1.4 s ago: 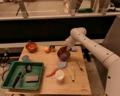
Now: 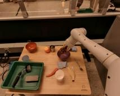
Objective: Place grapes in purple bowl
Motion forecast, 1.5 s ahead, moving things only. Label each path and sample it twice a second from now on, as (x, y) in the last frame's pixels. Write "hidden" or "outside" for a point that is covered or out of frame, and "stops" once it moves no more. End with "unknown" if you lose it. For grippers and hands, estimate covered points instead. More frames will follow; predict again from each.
bunch of dark grapes: (63, 51) (63, 51) (63, 52) (63, 54)

